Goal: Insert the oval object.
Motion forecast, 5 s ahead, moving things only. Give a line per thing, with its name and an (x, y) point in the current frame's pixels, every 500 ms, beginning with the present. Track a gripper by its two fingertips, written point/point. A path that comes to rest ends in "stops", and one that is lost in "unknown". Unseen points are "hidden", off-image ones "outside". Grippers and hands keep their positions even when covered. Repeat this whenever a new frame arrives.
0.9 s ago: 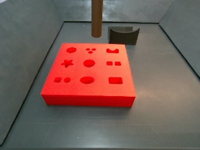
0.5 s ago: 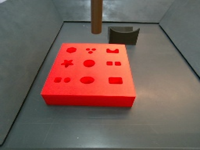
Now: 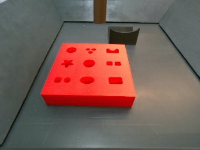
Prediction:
brown oval peg: (100, 4) (112, 3) (114, 2) (108, 3) (99, 6) (97, 13) (88, 29) (91, 32) (91, 34) (87, 37) (85, 41)
gripper: outside outside outside outside outside outside (85, 9)/(89, 2) (89, 12)/(92, 5) (87, 16)/(91, 10) (82, 21)/(87, 13) (78, 37)/(83, 28)

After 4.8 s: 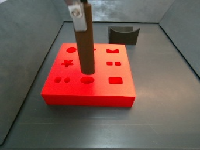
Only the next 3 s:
brown oval peg: (85, 39) (85, 44) (85, 48) (85, 52) (84, 52) (83, 54) (86, 61)
gripper: (80, 29)/(85, 21) (78, 40)/(83, 31) (79, 42)/(82, 33) (81, 44)/(84, 34) (81, 44)/(83, 35) (82, 46)/(84, 37) (83, 55)/(85, 46)

